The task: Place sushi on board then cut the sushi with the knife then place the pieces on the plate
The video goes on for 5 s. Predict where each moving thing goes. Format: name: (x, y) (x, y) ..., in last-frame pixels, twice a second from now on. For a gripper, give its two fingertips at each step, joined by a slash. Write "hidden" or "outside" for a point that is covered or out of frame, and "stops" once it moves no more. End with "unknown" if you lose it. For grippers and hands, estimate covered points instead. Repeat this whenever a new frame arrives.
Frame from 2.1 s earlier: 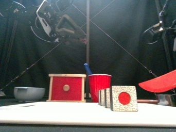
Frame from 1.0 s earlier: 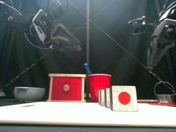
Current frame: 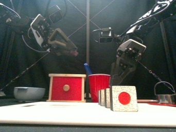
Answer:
toy sushi piece with red centre: (106, 97) (106, 97) hidden (126, 83) hidden hidden hidden hidden hidden hidden hidden
toy sushi piece: (110, 98) (110, 98) (110, 98) (110, 98) (110, 98) (110, 98) (110, 98) (110, 98) (113, 96) (118, 95) (126, 97)
robot's left gripper: (78, 54)/(77, 47) (77, 56)/(76, 49) (76, 58)/(75, 51) (76, 59)/(75, 52) (75, 59)/(74, 53) (75, 60)/(74, 54) (75, 60)/(74, 54) (74, 60)/(74, 54) (74, 61)/(73, 55) stops
robot's right gripper: (112, 82)/(109, 83) (108, 89)/(106, 89) (110, 90)/(109, 90) (126, 79)/(126, 78) (123, 87)/(126, 88) (122, 87)/(127, 88) (113, 61)/(110, 66) (111, 75)/(105, 78) (107, 91)/(103, 91) (118, 80)/(116, 81) (130, 81)/(132, 81)

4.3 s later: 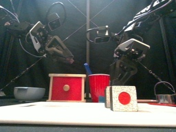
toy sushi piece: (114, 95) (123, 96) (131, 97) (139, 99) stops
toy sushi piece with green centre: (115, 98) (115, 98) (115, 98) (115, 98) (115, 98) (115, 98) (118, 93) (122, 86) (133, 81) (143, 90) (146, 93)
robot's left gripper: (74, 61)/(73, 55) (74, 62)/(73, 55) (74, 62)/(73, 56) (73, 62)/(73, 56) (73, 62)/(73, 56) (73, 63)/(72, 57) (73, 63)/(72, 57) (72, 64)/(72, 58) (72, 64)/(72, 58) (72, 64)/(72, 58) (72, 68)/(72, 63)
robot's right gripper: (110, 88)/(108, 88) (125, 77)/(126, 78) (133, 88)/(136, 88) (132, 87)/(137, 88) (121, 62)/(118, 67) (119, 72)/(113, 76) (116, 89)/(110, 90) (120, 87)/(116, 88) (130, 75)/(131, 76) (141, 89)/(144, 89) (143, 91)/(147, 91)

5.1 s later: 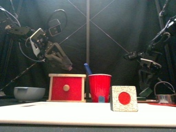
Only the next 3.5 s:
toy sushi piece with green centre: (146, 93) (149, 95) (151, 97) (153, 99) stops
toy sushi piece with red centre: (124, 98) (124, 98) (124, 98) (124, 98) (123, 98) (125, 92) (129, 78) (133, 85)
robot's right gripper: (140, 87)/(144, 88) (138, 80)/(142, 81) (133, 53)/(127, 62) (131, 63)/(120, 71) (126, 85)/(115, 87) (128, 89)/(122, 89) (129, 74)/(131, 74) (137, 92)/(141, 91)

